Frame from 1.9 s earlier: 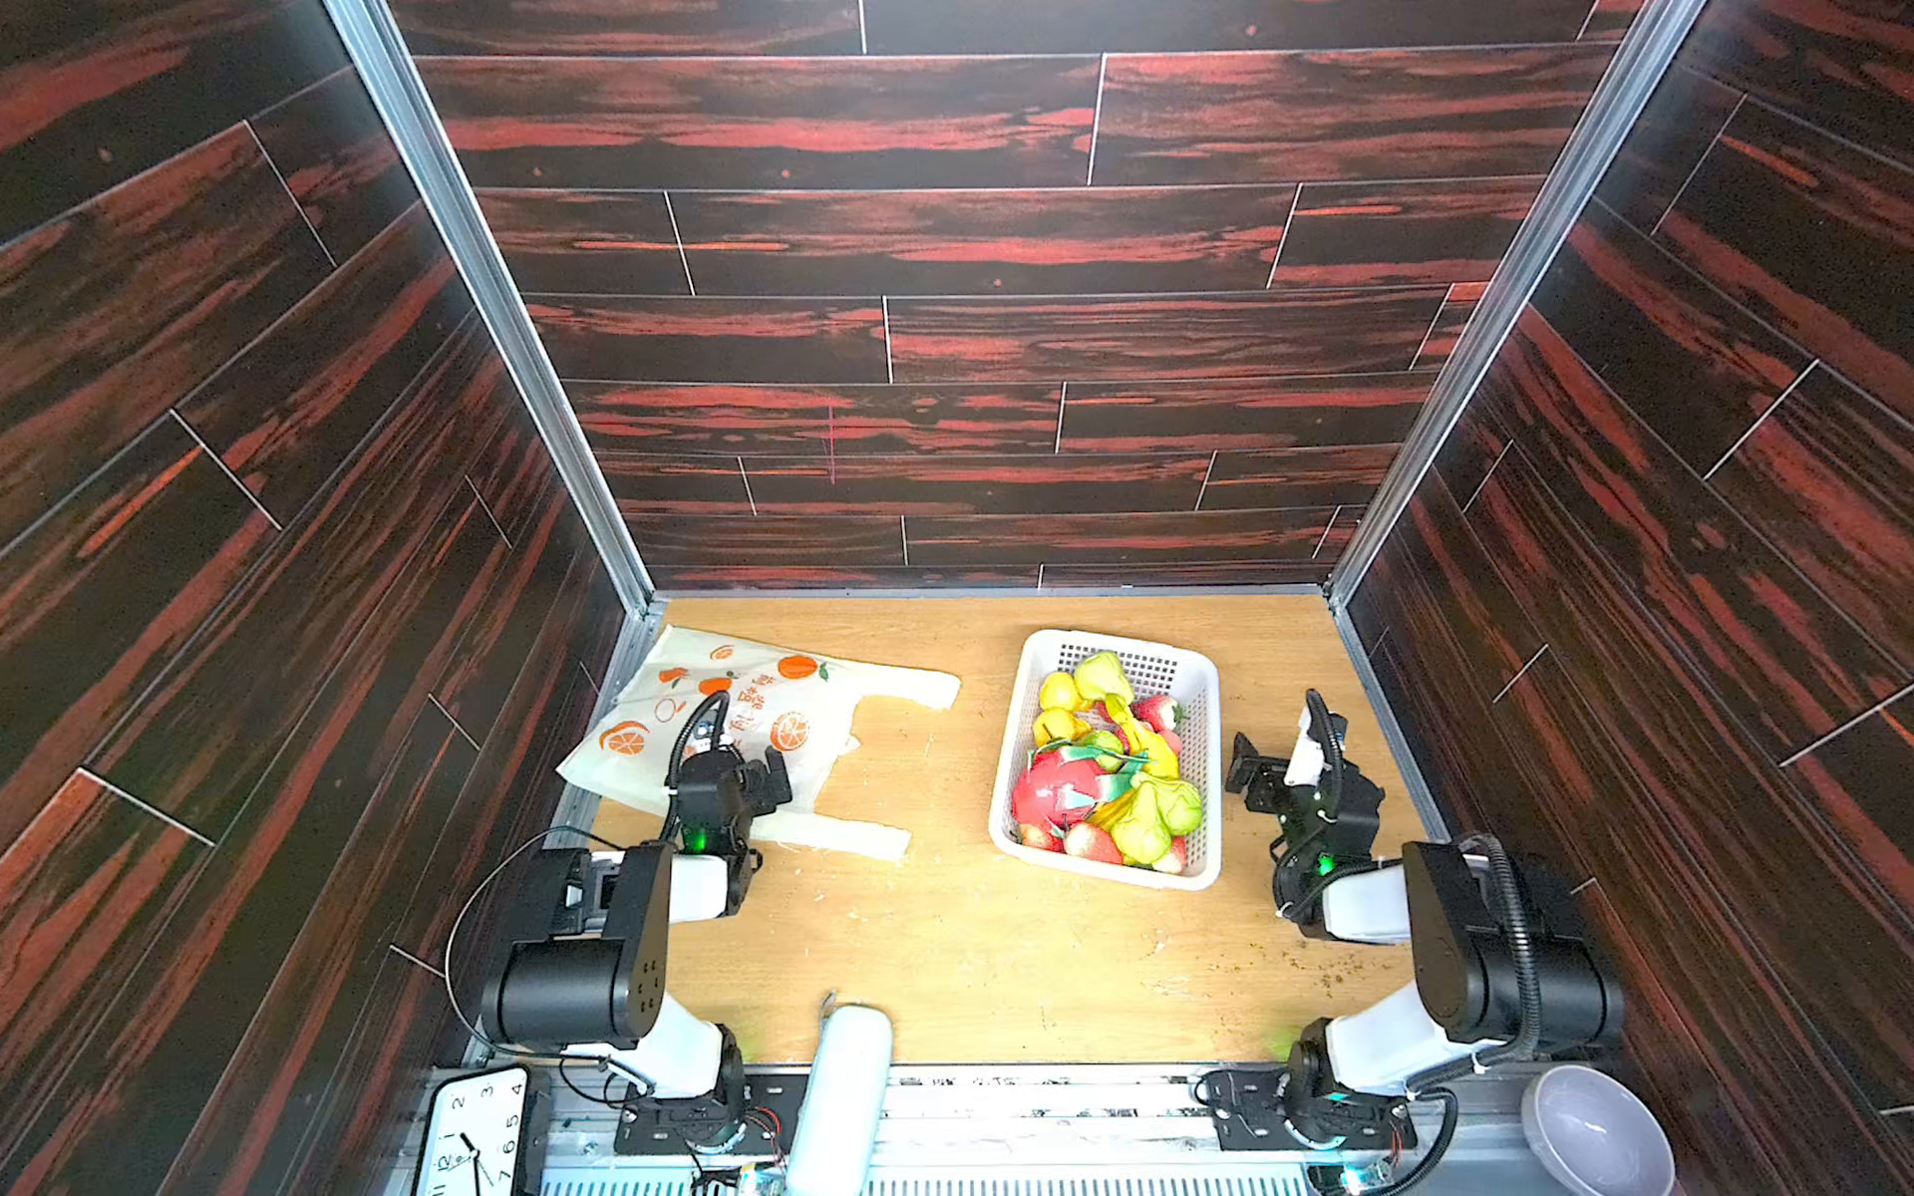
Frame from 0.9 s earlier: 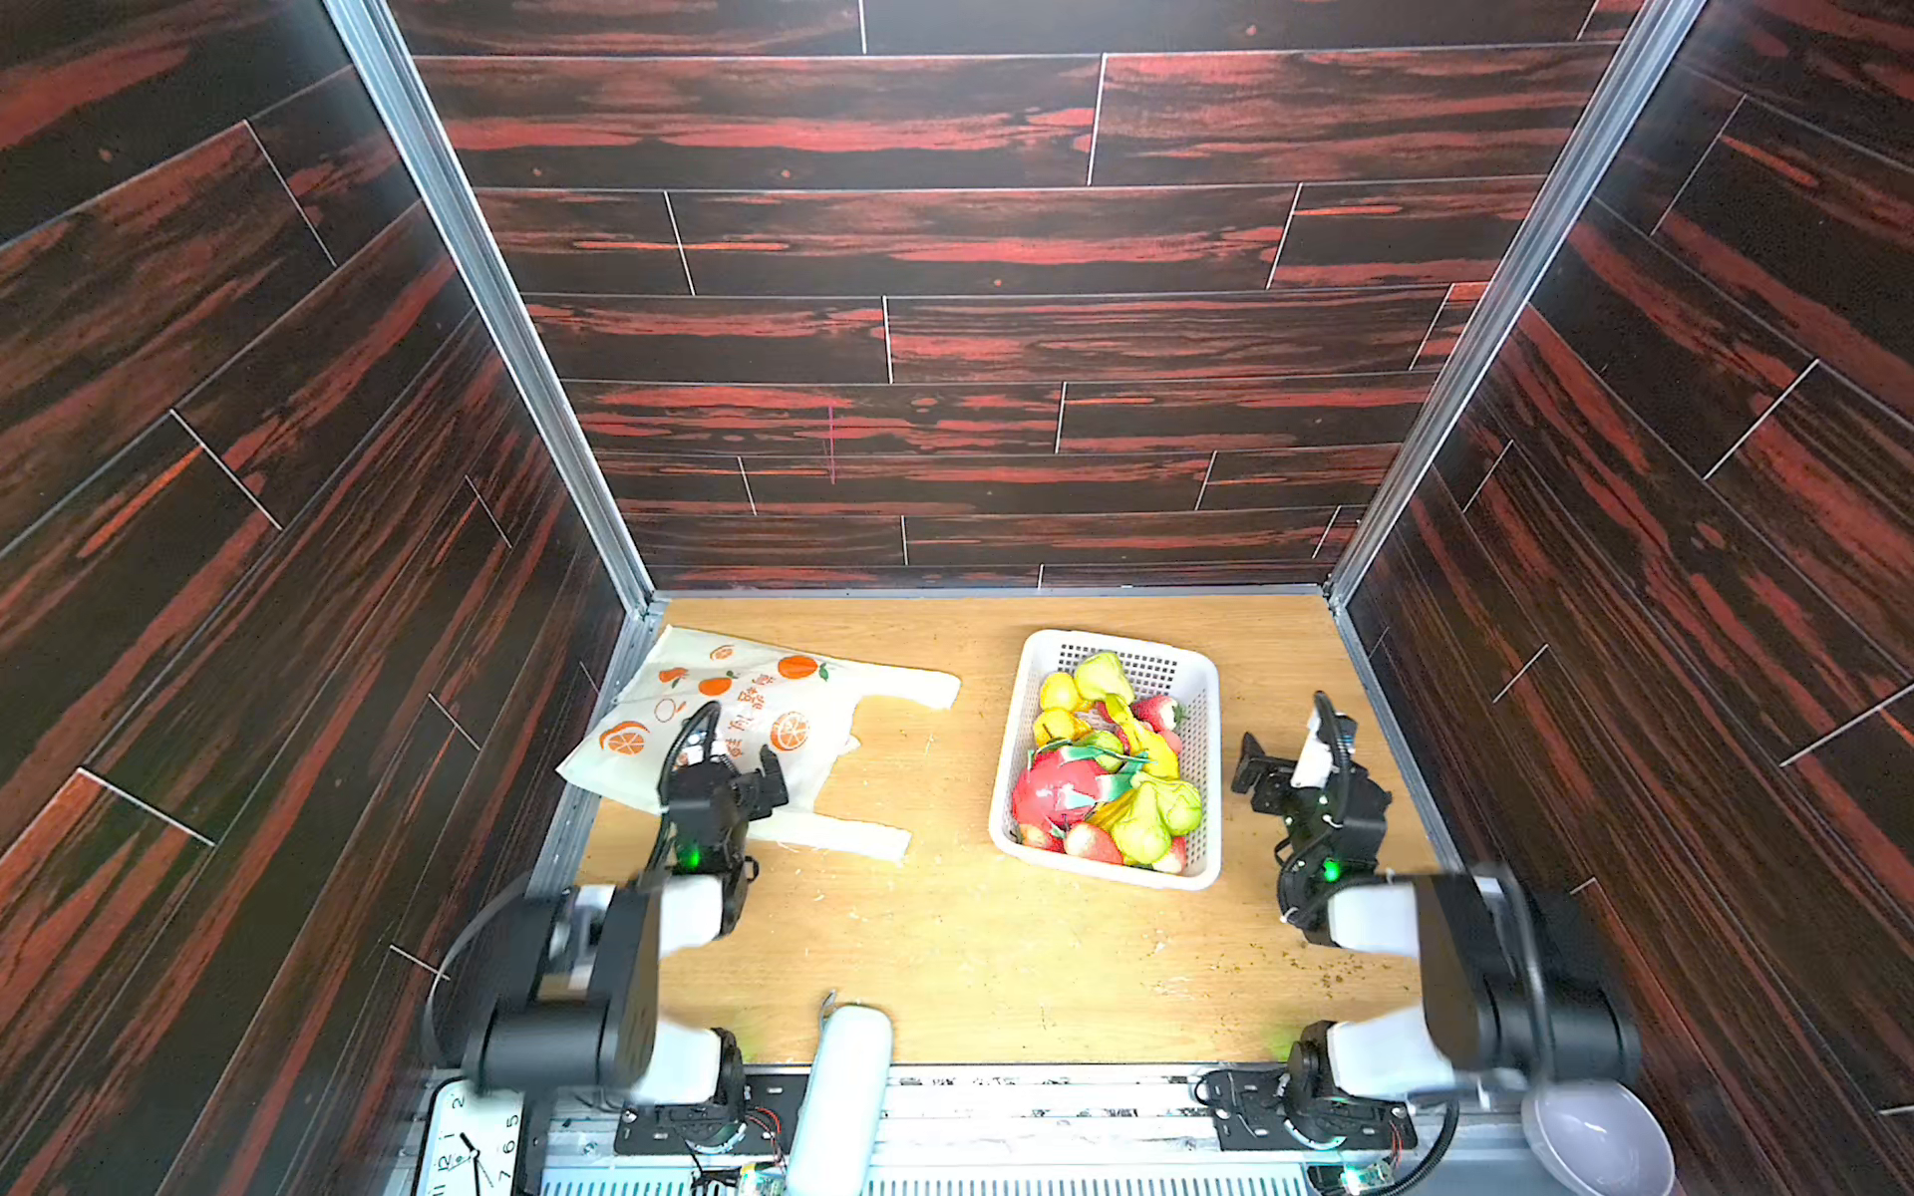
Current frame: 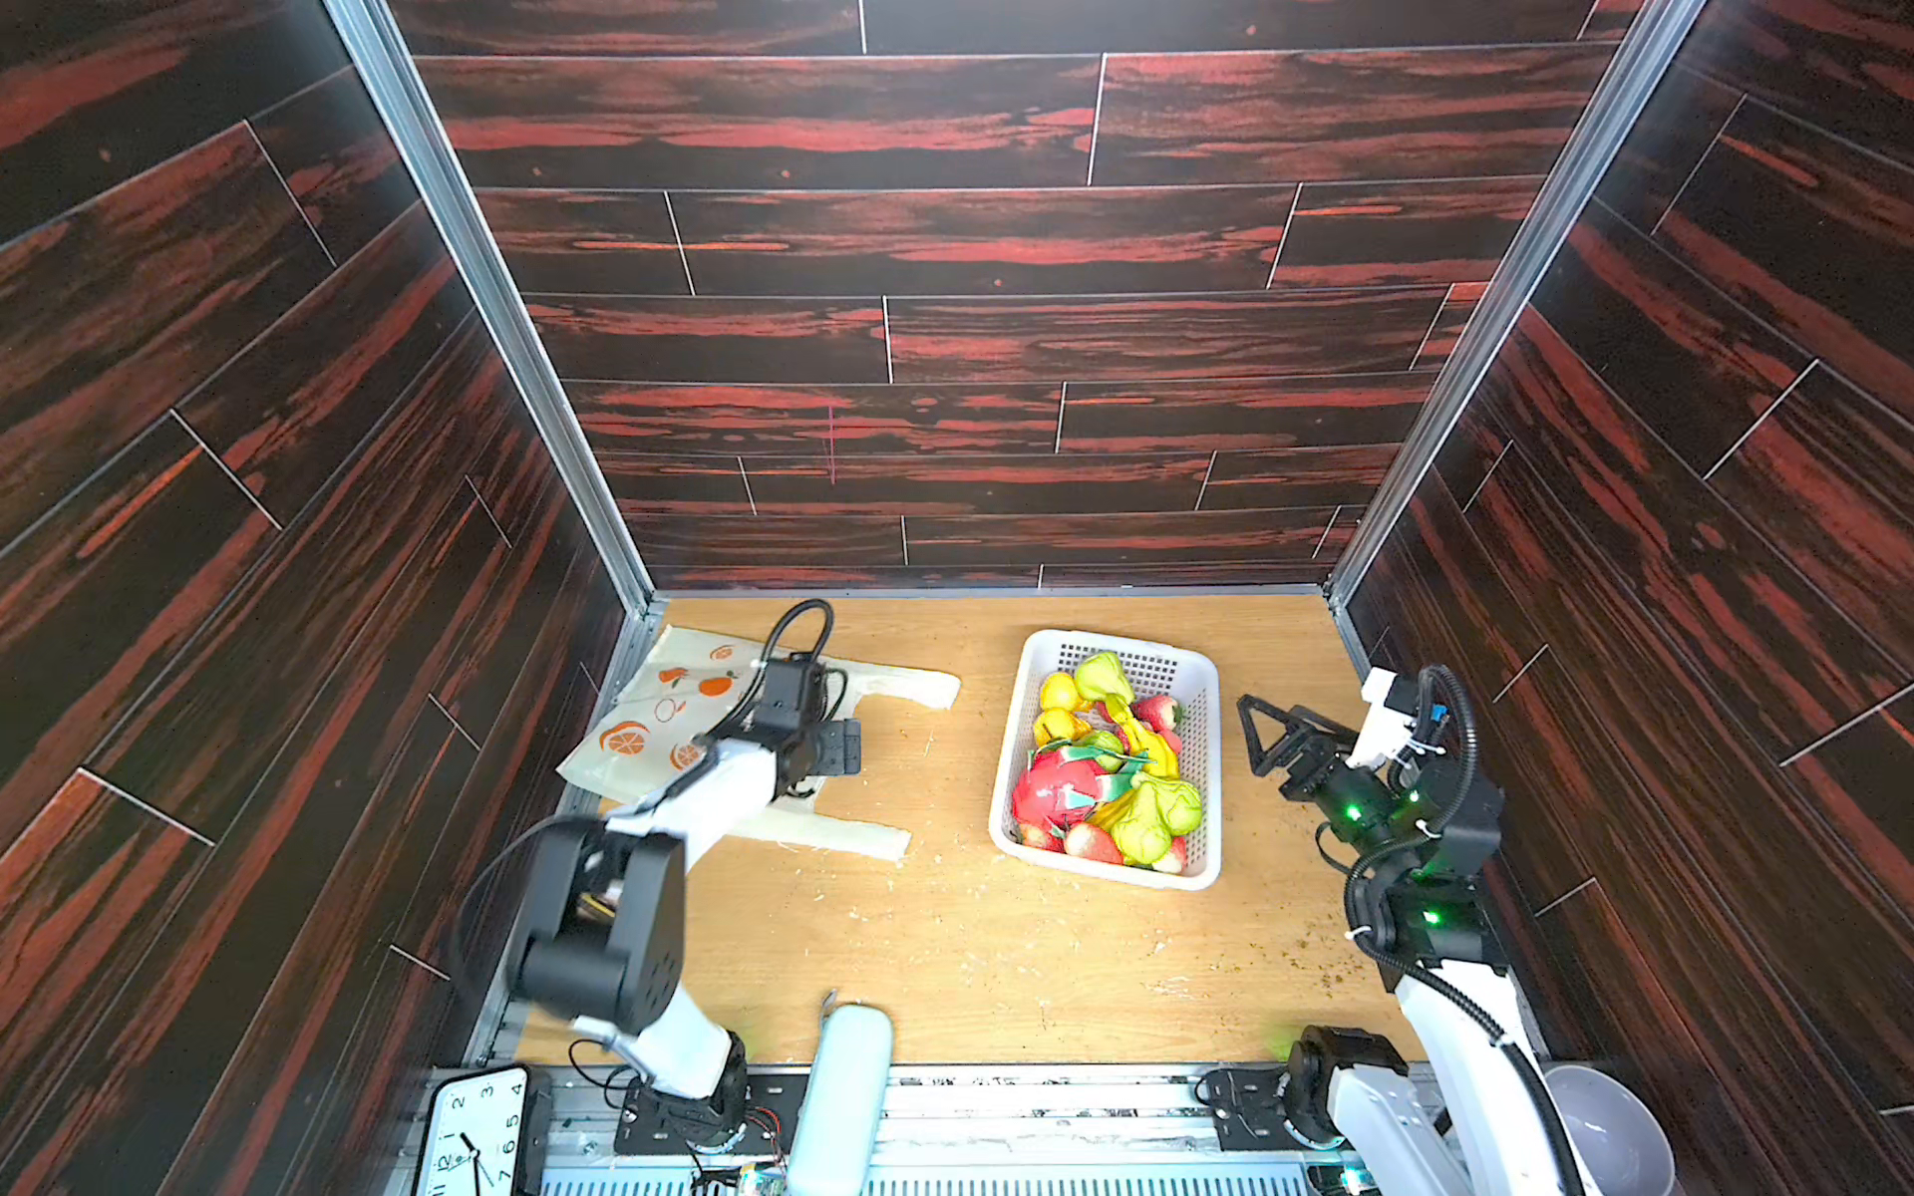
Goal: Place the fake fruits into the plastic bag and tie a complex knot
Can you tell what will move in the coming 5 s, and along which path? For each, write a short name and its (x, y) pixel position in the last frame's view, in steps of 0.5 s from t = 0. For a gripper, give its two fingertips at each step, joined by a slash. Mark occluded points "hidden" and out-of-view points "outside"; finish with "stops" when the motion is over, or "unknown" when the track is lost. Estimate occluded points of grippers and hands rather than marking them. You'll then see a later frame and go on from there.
white plastic bag with orange print: (733, 733) (733, 733) (733, 733) (737, 732) (757, 732) (777, 745) (800, 759) (809, 762) (814, 766) (821, 773) (839, 777)
robot's left gripper: (788, 745)/(849, 744) (806, 739)/(853, 740) (819, 739)/(851, 740) (836, 744)/(836, 744) (842, 695)/(843, 695) (868, 704)/(869, 704) (892, 720)/(892, 720) (897, 718)/(897, 718) (902, 719)/(902, 719) (906, 721)/(906, 721) (870, 716)/(901, 701)
robot's right gripper: (1243, 699)/(1290, 710) (1235, 713)/(1280, 725) (1232, 718)/(1278, 731) (1230, 721)/(1277, 733) (1203, 728)/(1241, 735) (1018, 752)/(1038, 746) (944, 736)/(967, 737) (934, 677)/(951, 693) (920, 654)/(935, 672) (921, 653)/(921, 654) (934, 668)/(935, 668)

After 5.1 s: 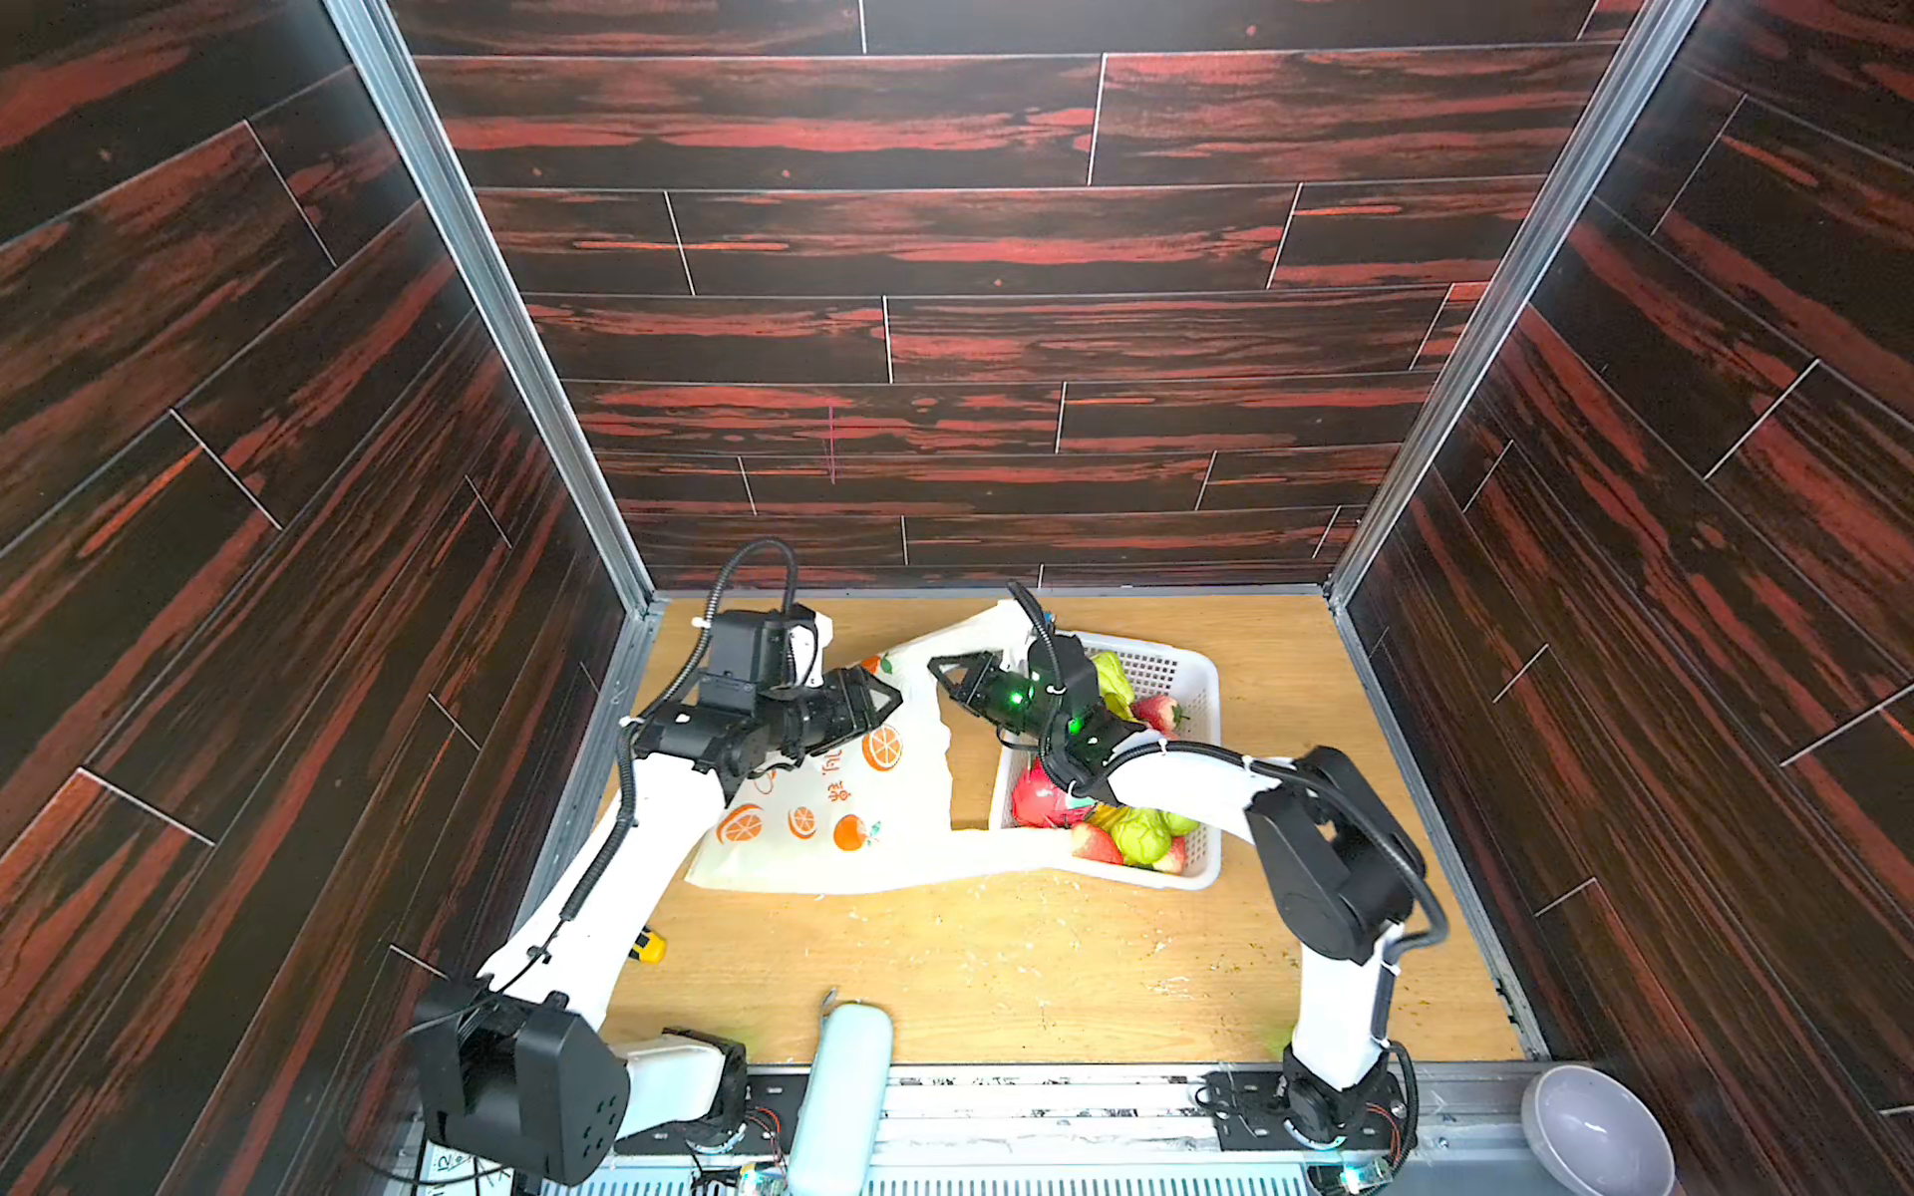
white plastic bag with orange print: (843, 777) (852, 783) (862, 783) (868, 784) (870, 786) (870, 783) (870, 782) (868, 774) (880, 773) (903, 771) (918, 759)
robot's left gripper: (869, 716)/(903, 700) (886, 729)/(940, 716) (866, 729)/(912, 720) (896, 757)/(949, 752) (900, 802)/(962, 801) (887, 779)/(947, 775) (867, 751)/(919, 744) (847, 746)/(847, 745) (865, 719)/(866, 719) (882, 715)/(882, 715) (891, 729)/(892, 729)
robot's right gripper: (932, 662)/(933, 662) (928, 666)/(928, 666) (930, 663)/(930, 664) (934, 664)/(934, 664) (935, 666)/(936, 666) (936, 670)/(936, 670) (939, 683)/(940, 683) (976, 682)/(977, 682) (998, 739)/(1032, 733) (1044, 779)/(1080, 744) (1043, 634)/(1073, 611)

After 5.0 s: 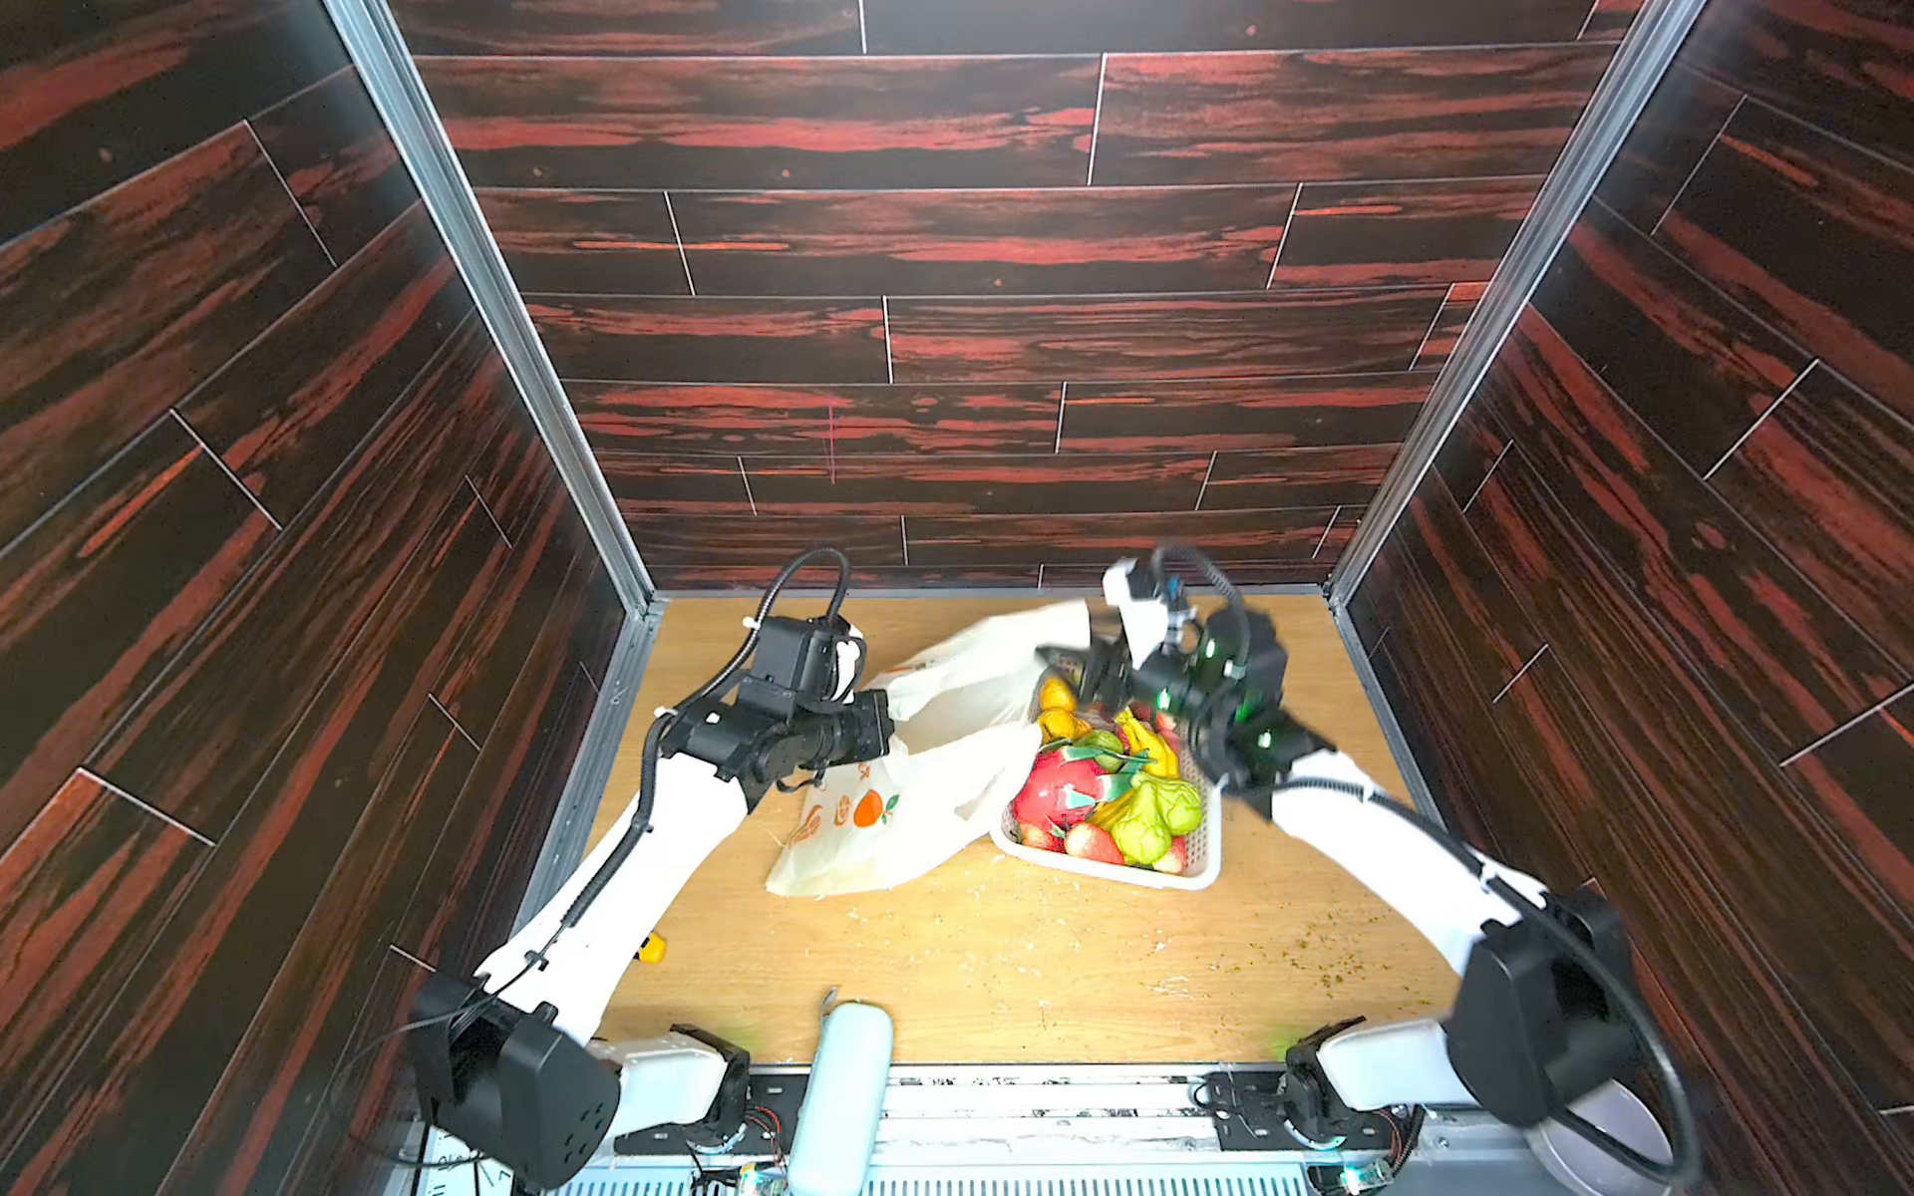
yellow-green pear: (1139, 831) (1139, 831) (1139, 831) (1139, 831) (1139, 831) (1139, 831) (1121, 779) (1074, 733) hidden hidden hidden
robot's left gripper: (891, 728)/(891, 727) (896, 715)/(896, 715) (898, 694)/(899, 694) (898, 691)/(898, 691) (896, 695)/(896, 695) (897, 696)/(897, 696) (908, 697)/(908, 697) (916, 700)/(917, 700) stops
robot's right gripper: (1039, 647)/(1070, 621) (1058, 678)/(1096, 663) (1124, 760)/(1180, 753) (1122, 848)/(1172, 854) (1107, 832)/(1159, 840) (1117, 831)/(1157, 835) (1111, 769)/(1149, 770) (1021, 711)/(1053, 706) (976, 706)/(1015, 699) (983, 709)/(1027, 700) (1013, 729)/(1060, 720)

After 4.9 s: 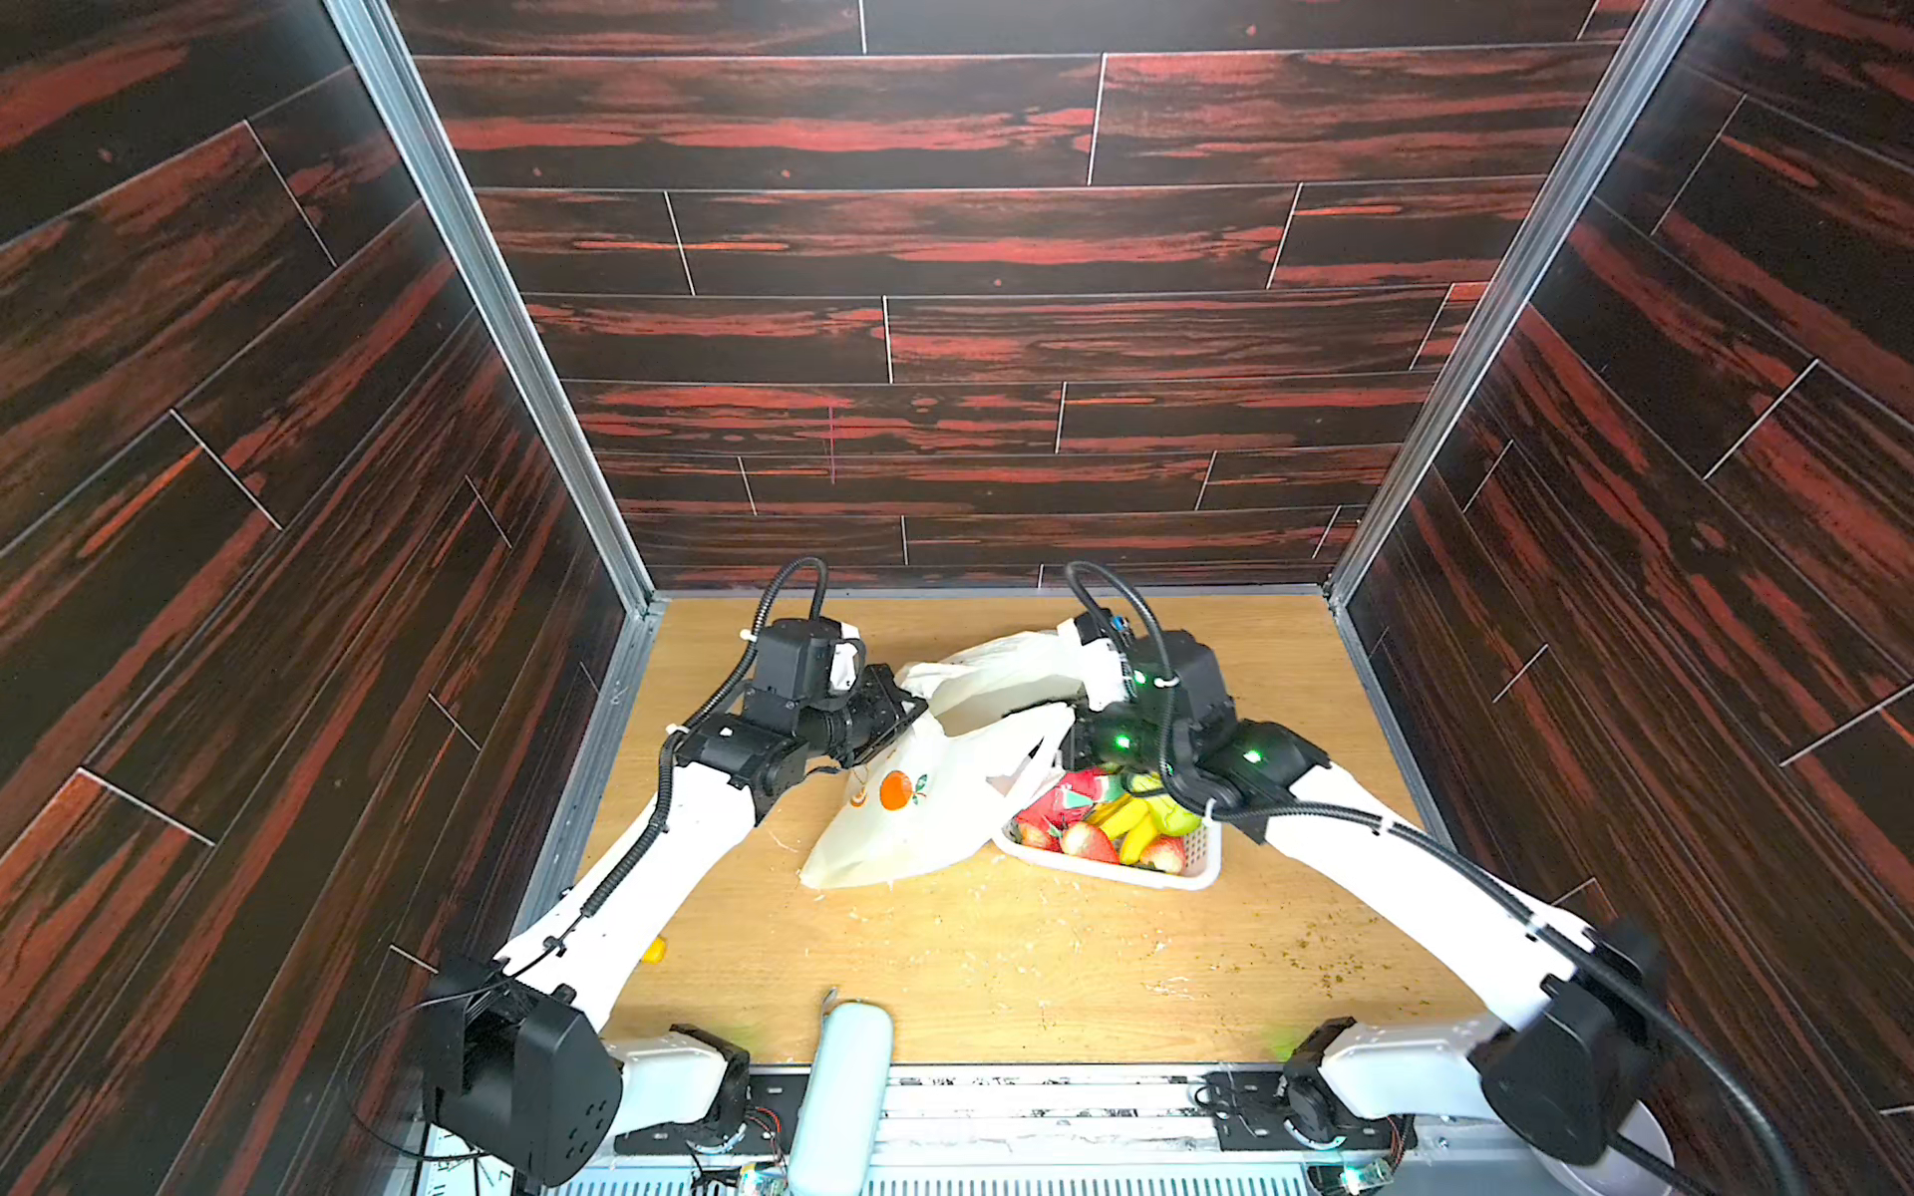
round light green fruit: (1178, 813) (1178, 813) (1178, 813) (1178, 813) (1178, 813) (1178, 813) (1178, 813) (1189, 780) (1153, 773) (1091, 762) (1021, 712)
robot's right gripper: (1005, 722)/(1050, 712) (1059, 765)/(1113, 755) (1132, 767)/(1196, 767) (1143, 774)/(1208, 767) (1148, 804)/(1206, 782) (1140, 808)/(1192, 788) (1144, 811)/(1182, 797) (1167, 779)/(1207, 771) (1151, 759)/(1185, 754) (1059, 759)/(1082, 751) (998, 715)/(1021, 704)

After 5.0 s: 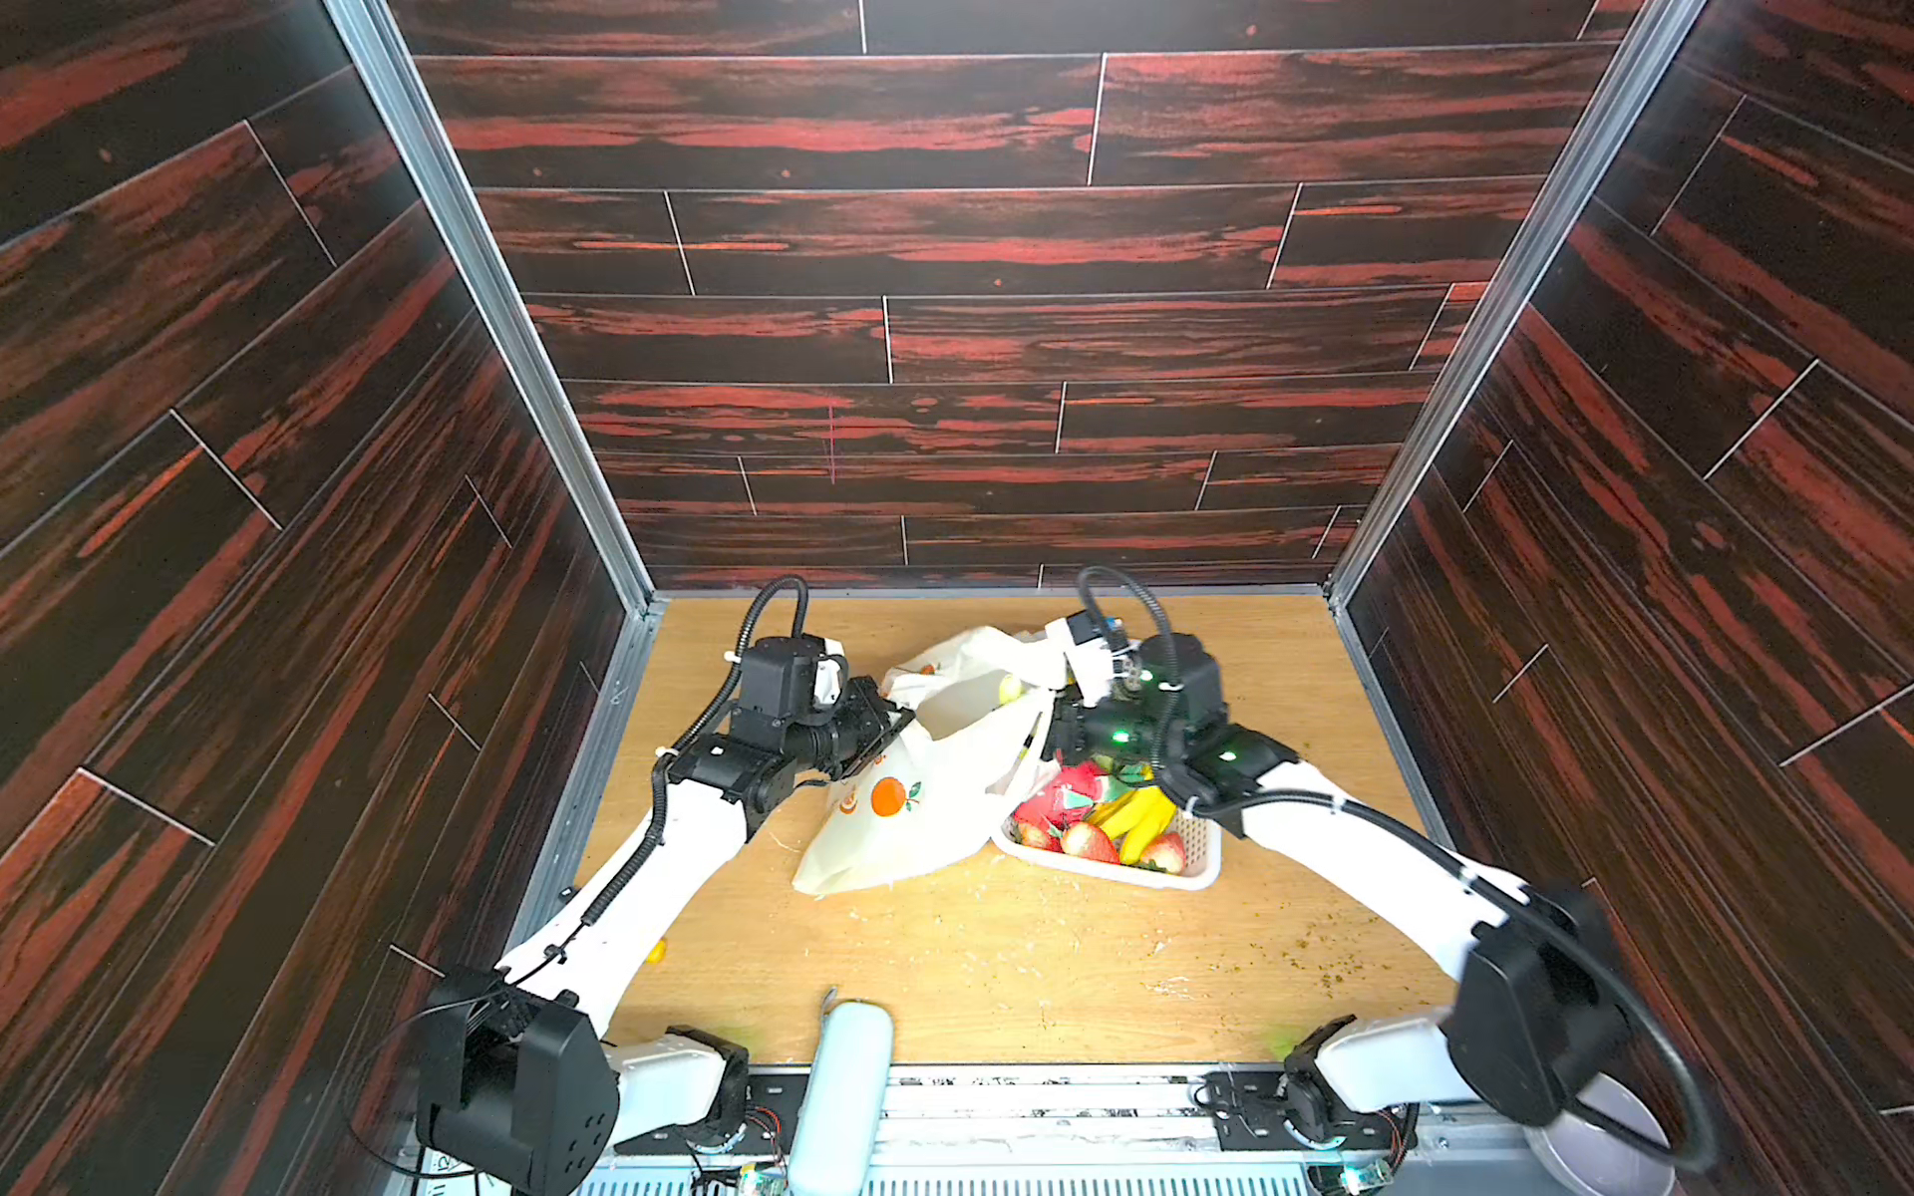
red and yellow peach: (1086, 846) (1086, 846) (1086, 846) (1086, 846) (1086, 846) (1086, 846) (1086, 846) (1083, 841) (1085, 838) (1118, 811) (1117, 777)
robot's right gripper: (994, 716)/(1017, 705) (966, 733)/(990, 724) (966, 734)/(999, 722) (981, 723)/(1018, 709) (1046, 751)/(1096, 735) (1110, 792)/(1166, 784) (1077, 832)/(1126, 830) (1060, 843)/(1106, 844) (1065, 842)/(1099, 841) (1091, 815)/(1122, 818) (1099, 773)/(1121, 778)

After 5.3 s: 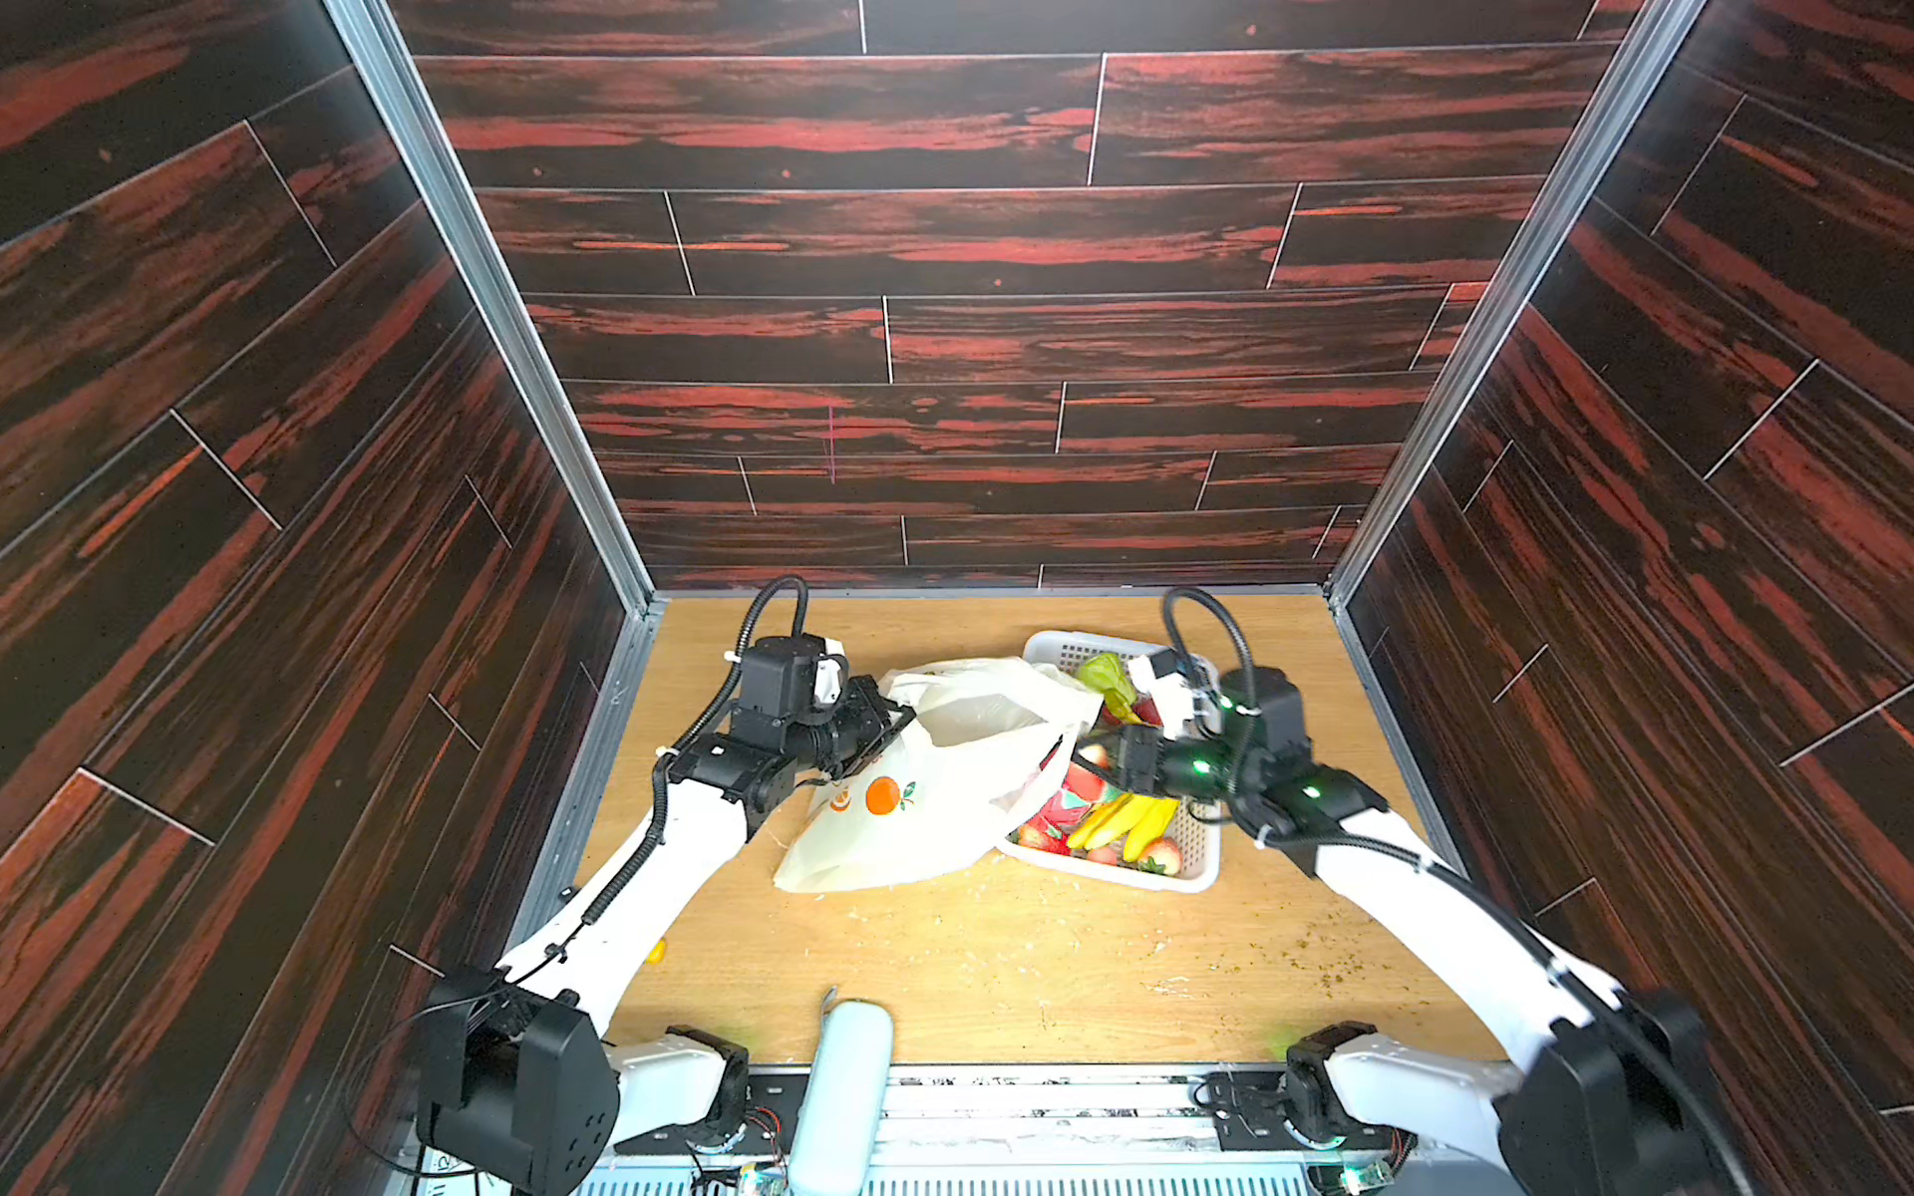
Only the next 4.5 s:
red and yellow peach: (1101, 756) (1020, 709) (984, 724) hidden hidden hidden hidden hidden hidden hidden
robot's right gripper: (1068, 752)/(1085, 757) (995, 704)/(1013, 707) (973, 709)/(1001, 712) (976, 714)/(1006, 717) (1001, 713)/(1037, 713) (1083, 735)/(1126, 738) (1098, 771)/(1133, 810) (1073, 763)/(1101, 822) (1060, 756)/(1089, 816) (1047, 751)/(1077, 809)

